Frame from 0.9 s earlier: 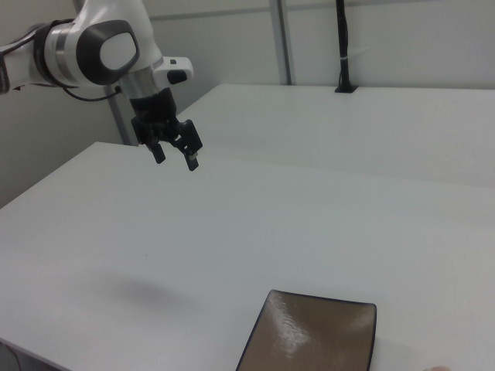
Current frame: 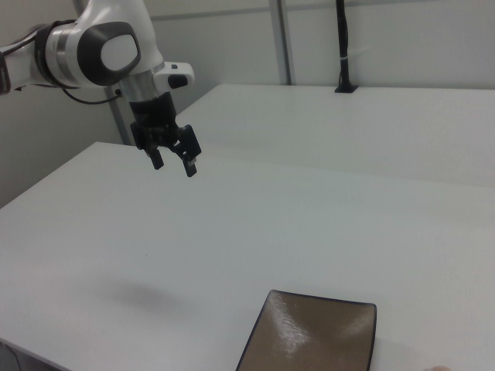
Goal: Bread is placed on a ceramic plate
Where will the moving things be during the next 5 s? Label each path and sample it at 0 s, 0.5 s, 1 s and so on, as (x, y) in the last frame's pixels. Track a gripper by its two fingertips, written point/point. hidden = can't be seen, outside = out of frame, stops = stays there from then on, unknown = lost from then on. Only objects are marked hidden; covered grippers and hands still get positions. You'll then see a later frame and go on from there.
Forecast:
oval bread roll: (435, 369) (435, 369) (435, 369) (435, 369) (435, 369) (435, 369) (435, 369) (435, 369) (417, 343) (395, 315) (360, 327)
gripper: (192, 175)/(162, 168) (248, 190)/(211, 186) (337, 239)/(292, 234) (416, 304)/(363, 299) (462, 357)/(403, 350) outside outside outside (459, 365)/(434, 360) (407, 313)/(383, 307) (345, 312)/(322, 305)

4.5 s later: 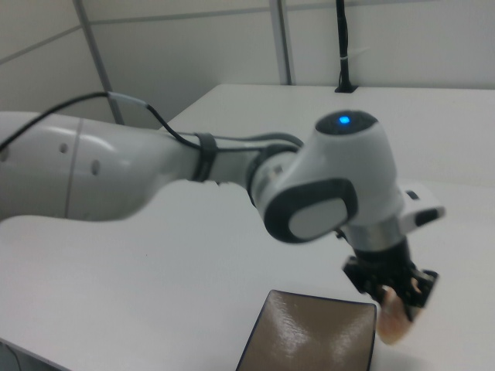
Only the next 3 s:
oval bread roll: (398, 315) (362, 326) (326, 337) (301, 346) stops
gripper: (411, 316)/(387, 310) (349, 311)/(326, 304) (322, 343)/(296, 334) (333, 342)/(286, 326) (308, 285)/(261, 268) (238, 202)/(204, 190) (195, 174)/(163, 168)

